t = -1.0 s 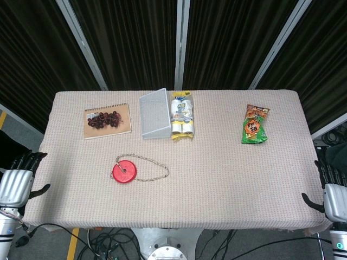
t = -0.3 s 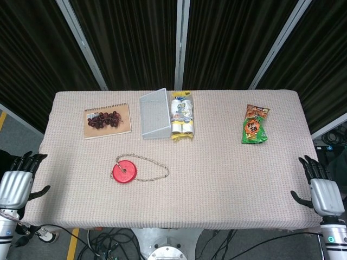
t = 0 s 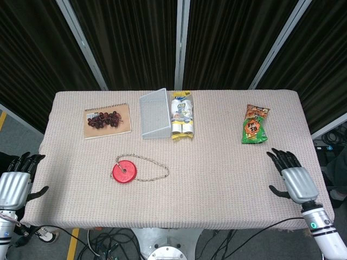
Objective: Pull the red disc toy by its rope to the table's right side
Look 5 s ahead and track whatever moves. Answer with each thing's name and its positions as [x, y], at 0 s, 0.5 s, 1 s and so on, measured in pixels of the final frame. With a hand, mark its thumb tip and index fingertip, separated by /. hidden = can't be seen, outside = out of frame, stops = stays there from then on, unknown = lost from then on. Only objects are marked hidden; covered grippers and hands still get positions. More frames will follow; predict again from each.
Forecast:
red disc toy with rope: [124, 171] [124, 171] [124, 171] [124, 171] [124, 171] [125, 171] [135, 170] [174, 168] [228, 169] [258, 170] [258, 170]
left robot hand: [48, 187]/[45, 156] [49, 187]/[46, 157] [48, 189]/[45, 158] [44, 190]/[41, 159] [43, 191]/[39, 160] [43, 191]/[40, 160] [43, 191]/[40, 160] [45, 191]/[41, 160] [49, 191]/[47, 160] stops
right robot hand: [269, 186]/[267, 152] [214, 174]/[195, 153] [179, 179]/[158, 163] [172, 184]/[153, 168] [176, 183]/[156, 168] [180, 179]/[163, 166] [190, 171]/[184, 167] [226, 167]/[223, 164] [285, 170]/[283, 168] [304, 170]/[303, 167] [268, 164]/[268, 155]

